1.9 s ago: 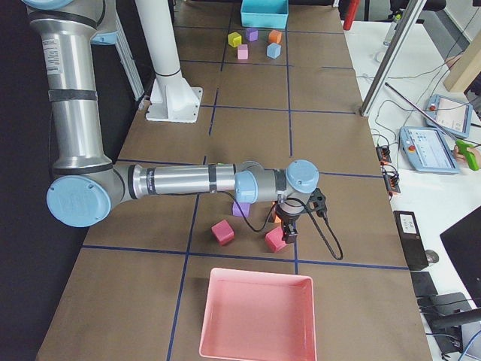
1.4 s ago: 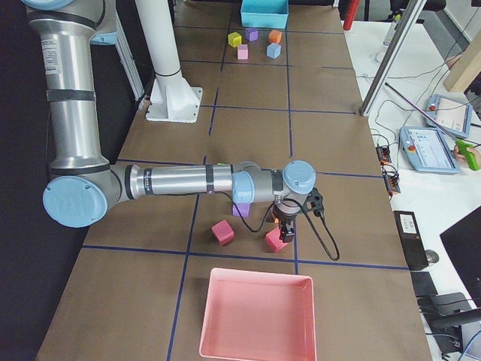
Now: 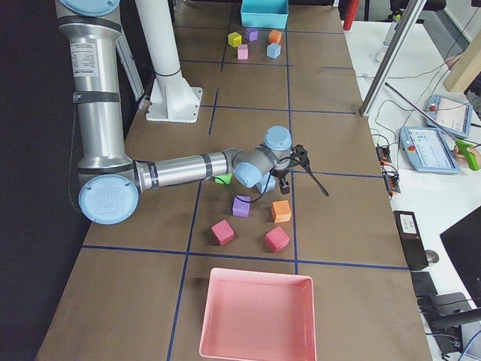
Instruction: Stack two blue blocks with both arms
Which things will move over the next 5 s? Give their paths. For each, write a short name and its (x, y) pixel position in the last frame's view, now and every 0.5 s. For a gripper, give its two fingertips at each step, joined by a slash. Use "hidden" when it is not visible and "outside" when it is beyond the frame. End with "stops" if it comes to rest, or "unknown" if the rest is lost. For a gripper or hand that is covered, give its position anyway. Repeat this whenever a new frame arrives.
light blue block: (265, 183) (265, 183) (265, 183) (265, 183) (265, 157) (264, 131) (264, 106) stops
robot's left gripper: outside outside outside outside outside outside/(265, 1) outside/(265, 2) outside/(266, 3) (271, 4)/(267, 7) (278, 15)/(275, 20) (282, 29)/(277, 35)
robot's right gripper: (276, 172)/(283, 191) (267, 167)/(275, 184) (260, 173)/(268, 187) (259, 179)/(265, 189) (267, 148)/(270, 158) (264, 105)/(264, 113) (262, 101)/(261, 108) (261, 102)/(259, 109) (265, 85)/(262, 99) (268, 84)/(265, 101) (268, 95)/(265, 112)

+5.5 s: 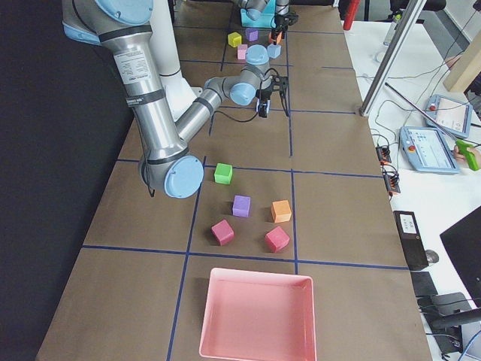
robot's left gripper: (281, 38)/(273, 43) (276, 43)/(268, 48) (273, 47)/(265, 52) (271, 50)/(266, 53) (275, 52)/(271, 56) (265, 75)/(263, 79) (257, 86)/(254, 92) (257, 91)/(255, 97) (259, 93)/(256, 99) stops
robot's right gripper: (268, 100)/(265, 116) (267, 101)/(264, 117) (267, 101)/(264, 117) (265, 102)/(263, 118) (266, 103)/(263, 119) (269, 117)/(268, 134) (270, 122)/(269, 140) (270, 123)/(270, 140) (270, 124)/(269, 142) stops

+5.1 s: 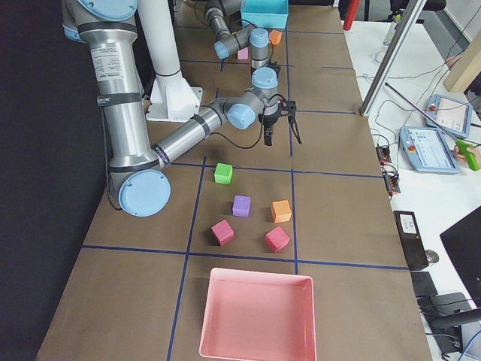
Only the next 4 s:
robot's left gripper: (259, 94)/(257, 101) (261, 90)/(258, 101) (266, 72)/(263, 82) (272, 41)/(269, 49) (280, 4)/(275, 10) outside outside outside outside
robot's right gripper: (271, 127)/(269, 144) (271, 128)/(270, 145) (271, 129)/(270, 146) (276, 139)/(277, 158) (282, 176)/(286, 198) (278, 209)/(285, 234) (275, 210)/(281, 235) (274, 207)/(282, 231) (273, 206)/(280, 230)

